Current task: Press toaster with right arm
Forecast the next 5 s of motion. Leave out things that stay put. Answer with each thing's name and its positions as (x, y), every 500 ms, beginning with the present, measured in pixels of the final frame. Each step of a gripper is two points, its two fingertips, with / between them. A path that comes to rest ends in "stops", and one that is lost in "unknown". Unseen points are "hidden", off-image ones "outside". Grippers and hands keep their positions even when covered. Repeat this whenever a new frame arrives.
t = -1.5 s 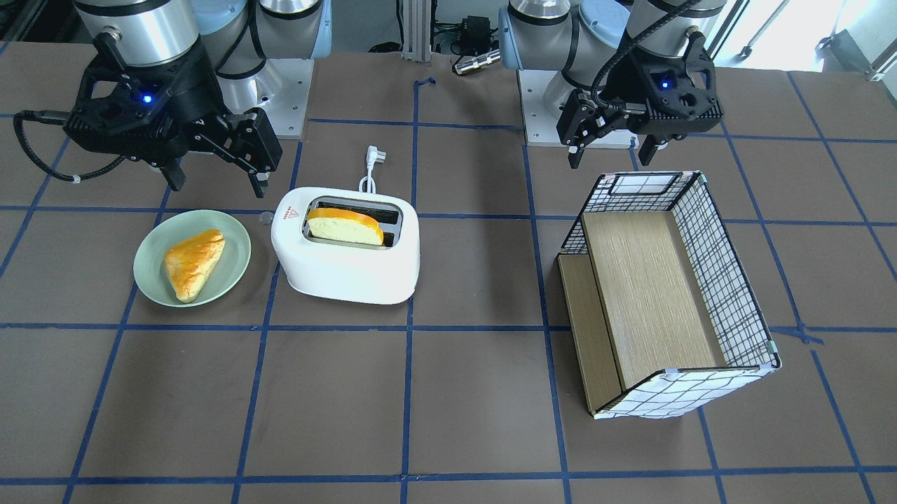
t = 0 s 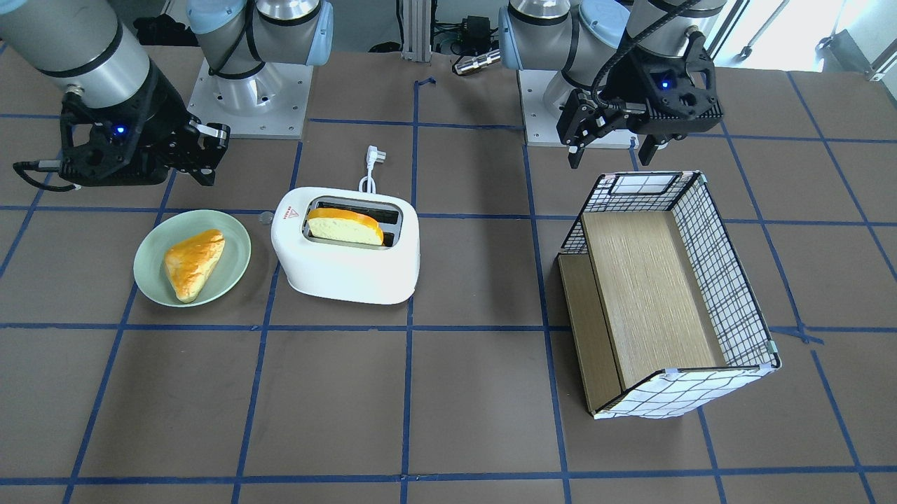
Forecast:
grey toaster lever: (266, 216) (266, 216) (266, 216) (266, 216) (267, 218) (267, 220) (268, 224) (269, 230) (269, 234) (268, 226) (267, 217)
robot's right gripper: (212, 181)/(211, 181) (234, 184)/(234, 184) (254, 194)/(253, 194) (260, 201)/(260, 201) (268, 211)/(268, 211) (267, 217)/(267, 217) (266, 225)/(266, 225) (267, 230)/(267, 231) (270, 234)/(270, 234) (262, 235)/(262, 235) (222, 232)/(221, 232)

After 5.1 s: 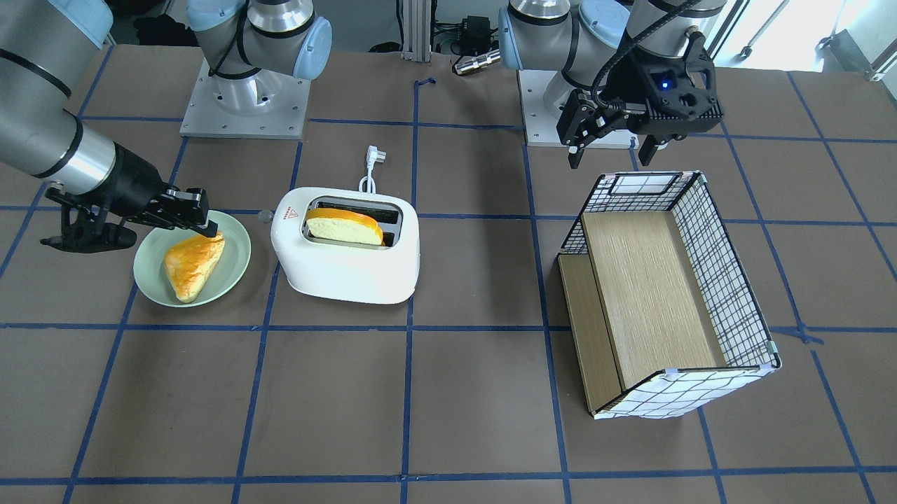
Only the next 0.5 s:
robot's right gripper: (212, 232)/(212, 232) (187, 223)/(182, 223)

